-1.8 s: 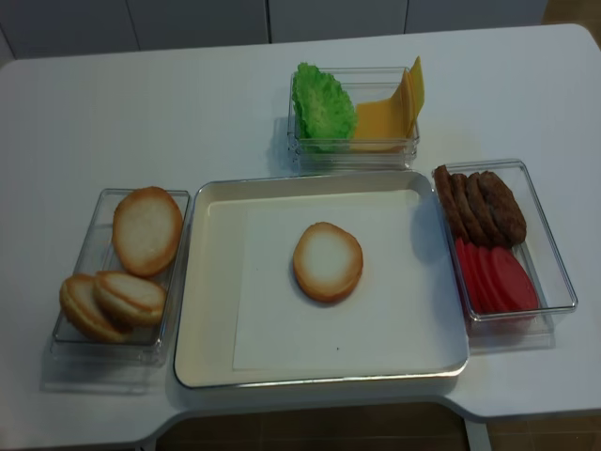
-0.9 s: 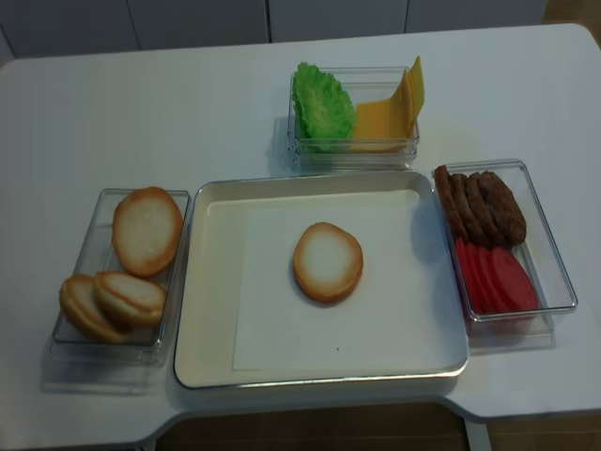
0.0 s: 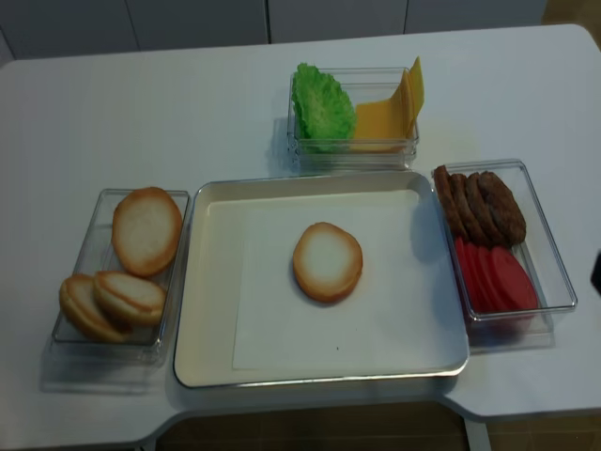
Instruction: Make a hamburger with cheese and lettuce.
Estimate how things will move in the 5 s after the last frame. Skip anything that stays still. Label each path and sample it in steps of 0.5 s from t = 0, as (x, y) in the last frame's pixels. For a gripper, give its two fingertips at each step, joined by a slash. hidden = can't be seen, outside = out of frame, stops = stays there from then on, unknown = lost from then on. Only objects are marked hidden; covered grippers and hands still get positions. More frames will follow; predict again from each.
black robot gripper: outside (556, 146)/(562, 142) (467, 71)/(473, 67) (372, 46)/(380, 41) (307, 61)/(323, 54) (295, 85)/(318, 73) (295, 96)/(316, 86) (297, 97)/(315, 88) (300, 98)/(314, 91) stops

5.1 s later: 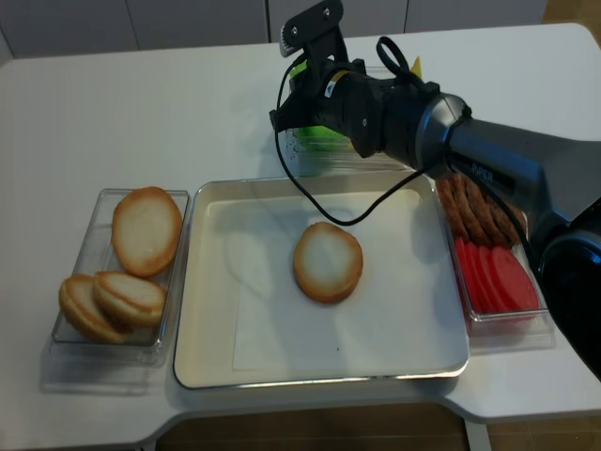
green lettuce leaf: (317, 101) (316, 92) (316, 92) (316, 93) (315, 93) (315, 89) (313, 81) (310, 72) (310, 60) (355, 75) (395, 133)
black robot gripper: (303, 95)/(310, 92) (302, 85)/(309, 82) (302, 85)/(309, 82) (302, 86)/(309, 82) (301, 86)/(308, 83) (301, 82)/(308, 79) (301, 73)/(308, 70) (301, 61)/(308, 58) (305, 40)/(311, 38) (348, 37)/(355, 35) (387, 83)/(394, 81)

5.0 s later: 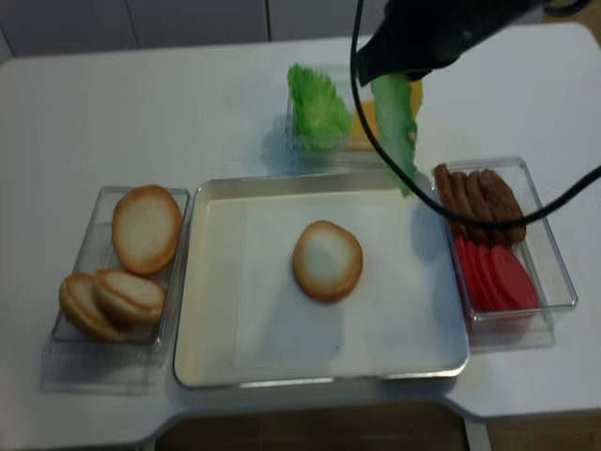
green lettuce leaf: (395, 133) (396, 215) (377, 224) (365, 225) (353, 232) (343, 242) (338, 249) (332, 255) (326, 259) stops
black robot gripper: (387, 83)/(394, 81) (388, 173)/(395, 171) (369, 187)/(377, 185) (355, 191)/(363, 189) (340, 202)/(347, 200) (328, 215)/(334, 212) (322, 223)/(329, 220) (317, 231)/(323, 228) (316, 216)/(333, 214) (337, 211)/(360, 209) (396, 205)/(419, 202)

